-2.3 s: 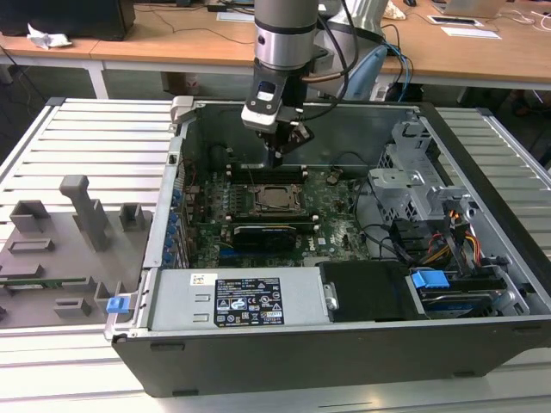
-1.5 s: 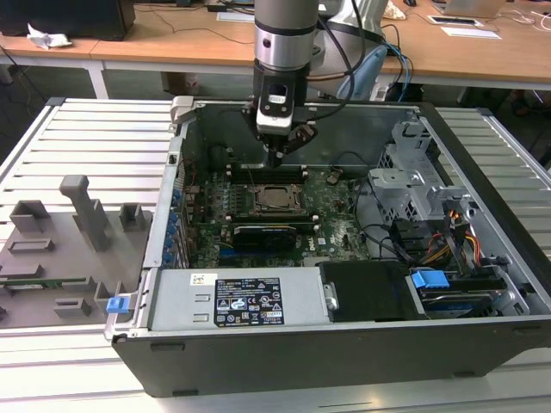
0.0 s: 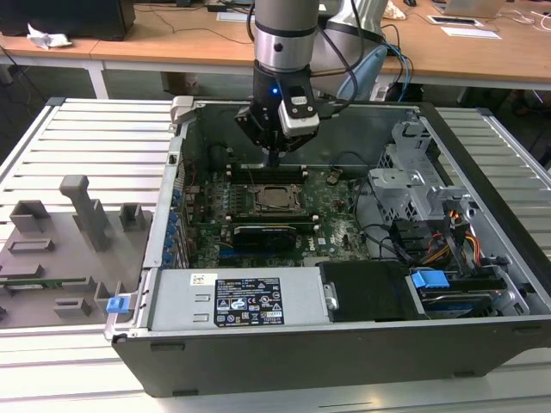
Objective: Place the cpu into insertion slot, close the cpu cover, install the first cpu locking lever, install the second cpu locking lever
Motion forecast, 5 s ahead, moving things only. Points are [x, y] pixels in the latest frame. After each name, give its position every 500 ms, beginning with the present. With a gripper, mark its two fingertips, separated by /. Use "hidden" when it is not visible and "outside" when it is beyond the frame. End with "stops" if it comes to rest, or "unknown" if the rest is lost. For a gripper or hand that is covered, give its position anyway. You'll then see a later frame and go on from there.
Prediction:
gripper: [274, 168]/[274, 168] [274, 169]/[273, 169] [274, 169]/[273, 169] [273, 169]/[273, 169] [271, 169]/[271, 169] [263, 170]/[263, 170] [255, 171]/[255, 171] [245, 171]/[244, 171] [240, 170]/[239, 170] stops

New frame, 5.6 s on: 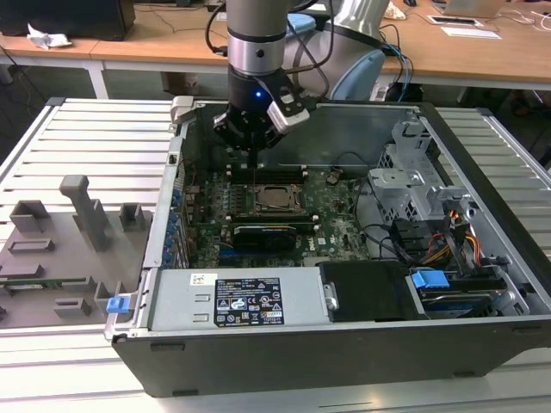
metal cpu locking lever: [255, 175] [259, 176] [263, 177] [265, 177] [265, 178] [265, 178] [266, 178] [267, 179] stops
gripper: [253, 168]/[253, 168] [265, 168]/[264, 168] [271, 169]/[270, 169] [270, 170]/[270, 170] [270, 169]/[270, 169] [273, 171]/[273, 171] [274, 172]/[274, 172] [277, 173]/[277, 173] [280, 175]/[280, 175] [282, 177]/[282, 177] [283, 179]/[283, 179]

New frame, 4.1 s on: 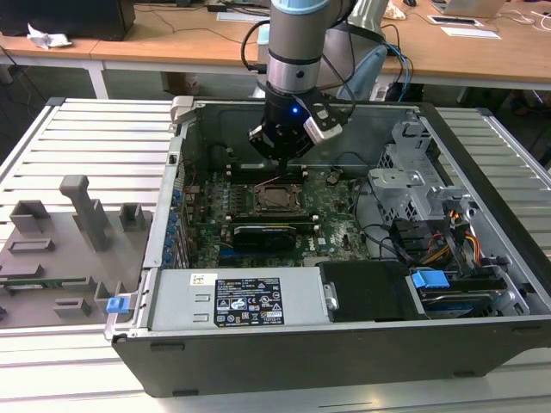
gripper: [281, 175]/[281, 175] [282, 178]/[282, 178] [283, 180]/[283, 180] [283, 183]/[283, 183] [284, 184]/[283, 184] stops

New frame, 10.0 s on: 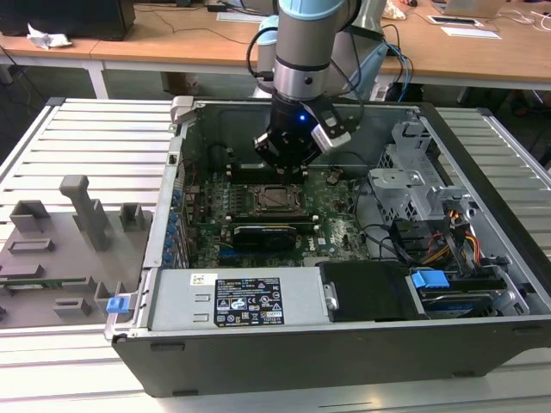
gripper: [286, 184]/[286, 184] [287, 180]/[286, 180] [287, 185]/[287, 185] [288, 190]/[288, 190] [289, 196]/[288, 196] [289, 200]/[289, 200] [284, 205]/[284, 205] [273, 207]/[273, 207] [272, 209]/[272, 209] [267, 209]/[266, 209] [264, 212]/[264, 212]

